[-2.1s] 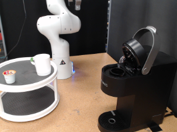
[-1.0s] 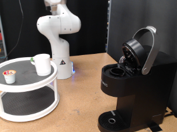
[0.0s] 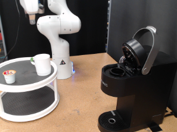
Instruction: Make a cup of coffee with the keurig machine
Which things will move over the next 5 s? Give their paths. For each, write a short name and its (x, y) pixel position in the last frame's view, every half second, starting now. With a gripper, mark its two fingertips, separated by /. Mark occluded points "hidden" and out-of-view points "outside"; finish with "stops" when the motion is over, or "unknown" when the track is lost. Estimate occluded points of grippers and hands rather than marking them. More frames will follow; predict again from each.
gripper: (33, 22)/(30, 17) (29, 24)/(26, 19) (17, 27)/(16, 22) (14, 30)/(13, 25) (8, 38)/(8, 32) (7, 39)/(7, 33) (7, 48)/(8, 43) (8, 62)/(9, 55) (6, 71)/(7, 64) (7, 78)/(7, 69) (10, 78)/(9, 70)

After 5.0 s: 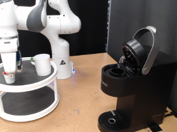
white coffee pod with orange foil top: (10, 77) (9, 70) (9, 63) (13, 58) (31, 55) (43, 53) (60, 49) (74, 47) (91, 45) (100, 47) (107, 51)
gripper: (10, 78)/(9, 70) (11, 77)/(10, 71) (11, 75)/(10, 70) (9, 59)/(9, 56) (17, 57)/(17, 54) (34, 53)/(36, 50) (48, 51)/(50, 48) (58, 49)/(58, 46) (77, 45)/(76, 42) (97, 43)/(94, 40) (108, 44)/(104, 41)

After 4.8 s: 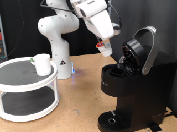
white coffee pod with orange foil top: (105, 48) (110, 55) (115, 58) (117, 64) (116, 65) (116, 67) (116, 70) (117, 72) stops
gripper: (108, 44)/(103, 41) (108, 49)/(104, 46) (114, 53)/(110, 51) (119, 57)/(114, 54) (121, 63)/(116, 59) (120, 63)/(115, 60) (120, 67)/(114, 63) (121, 72)/(116, 67) (124, 75)/(116, 68) (125, 71)/(117, 64) (117, 61)/(108, 55)

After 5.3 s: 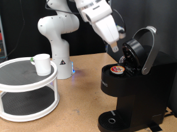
black Keurig lid with silver handle: (140, 51) (140, 51) (140, 51) (140, 51) (140, 51) (140, 51) (140, 51) (140, 51) (139, 51) (136, 51) (131, 54)
gripper: (117, 61)/(108, 55) (114, 46)/(107, 39) (114, 27)/(108, 22) (124, 27)/(114, 22) (141, 26)/(129, 22) (149, 24)/(136, 21) (155, 23)/(147, 22) (159, 23)/(159, 23) (158, 25)/(158, 25) (152, 28)/(152, 28) (145, 28)/(144, 28)

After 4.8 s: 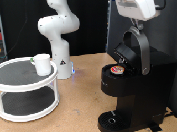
black Keurig lid with silver handle: (133, 52) (129, 56) (127, 59) (126, 63) (125, 64) stops
gripper: (149, 28)/(149, 28) (137, 30)/(137, 30) (122, 37)/(122, 37) (111, 45)/(111, 45) (99, 60)/(99, 60) (98, 71)/(98, 70) (101, 68)/(101, 68) (102, 64)/(102, 63) (101, 61)/(101, 61) (99, 53)/(99, 53) (106, 55)/(106, 55)

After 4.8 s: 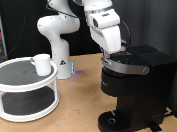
gripper: (103, 53)/(103, 53) (107, 58)/(107, 58) (105, 61)/(105, 61) (104, 65)/(104, 65) (108, 62)/(108, 62) (110, 51)/(110, 51) (100, 48)/(100, 48) (97, 45)/(97, 45) (92, 41)/(92, 41) (89, 42)/(89, 42) (85, 39)/(85, 38)

